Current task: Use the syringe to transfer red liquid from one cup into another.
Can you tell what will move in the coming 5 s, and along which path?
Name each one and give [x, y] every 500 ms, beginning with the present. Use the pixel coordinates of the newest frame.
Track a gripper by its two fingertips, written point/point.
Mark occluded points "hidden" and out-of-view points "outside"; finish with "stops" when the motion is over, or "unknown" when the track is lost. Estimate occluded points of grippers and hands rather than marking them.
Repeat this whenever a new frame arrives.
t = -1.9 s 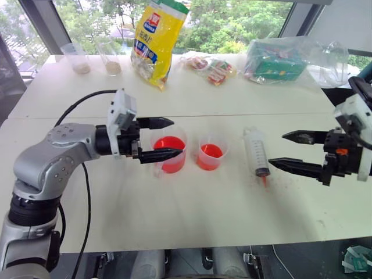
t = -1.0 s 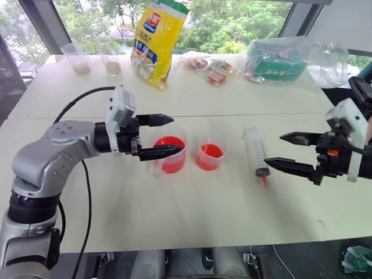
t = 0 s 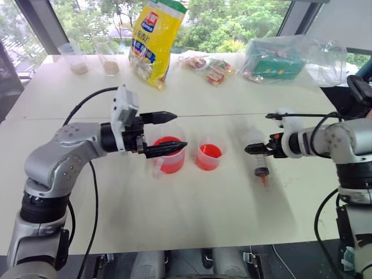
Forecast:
clear plastic syringe: [257, 154] [246, 118] [234, 82] [204, 71] [169, 113] [161, 127] [164, 129] [165, 128] [165, 126] [165, 123] [165, 121]
left gripper: [178, 116]/[188, 144] [169, 101]/[180, 128] [160, 86]/[173, 112] [146, 74]/[160, 98] [138, 72]/[152, 96] [146, 76]/[159, 101] [160, 91]/[165, 101] [164, 95]/[166, 99] [165, 91]/[166, 95] [165, 87]/[166, 90] [165, 83]/[166, 87]
right gripper: [244, 149]/[256, 149] [232, 114]/[247, 112] [220, 78]/[238, 74] [189, 70]/[209, 63] [157, 113]/[172, 102] [148, 128]/[163, 115] [152, 130]/[166, 117] [153, 129]/[168, 117] stops

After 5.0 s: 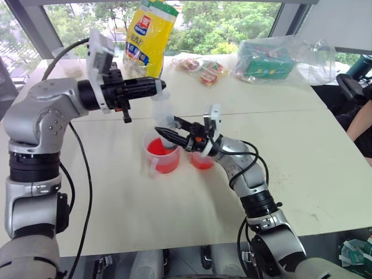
clear plastic syringe: [165, 121] [159, 125] [176, 85] [216, 60] [216, 106] [213, 108] [211, 110] [210, 112] [213, 110] [214, 109] [214, 113]
left gripper: [165, 83]/[166, 87] [143, 77]/[155, 95] [138, 79]/[151, 100] [144, 76]/[158, 98] [176, 67]/[185, 93] [214, 73]/[220, 101] [215, 76]/[220, 93] [216, 78]/[220, 86] [217, 80]/[220, 85] [219, 80]/[221, 84] [186, 62]/[195, 85]
right gripper: [155, 127]/[169, 116] [149, 132]/[162, 119] [163, 93]/[179, 83] [199, 67]/[220, 60] [202, 107]/[221, 99] [200, 113]/[218, 103] [198, 114]/[217, 104] [197, 114]/[215, 106] [199, 111]/[218, 102] [202, 108]/[220, 101] [202, 112]/[220, 104]

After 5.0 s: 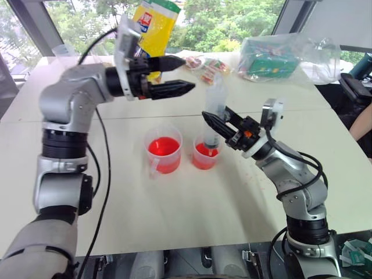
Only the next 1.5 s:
clear plastic syringe: [214, 113] [247, 88] [259, 135] [255, 152]
left gripper: [186, 62]/[195, 85] [176, 84]/[184, 107] [172, 100]/[181, 125] [170, 111]/[179, 136]
right gripper: [202, 112]/[220, 104] [236, 81]/[253, 78] [248, 127]/[259, 128] [242, 141]/[260, 142]

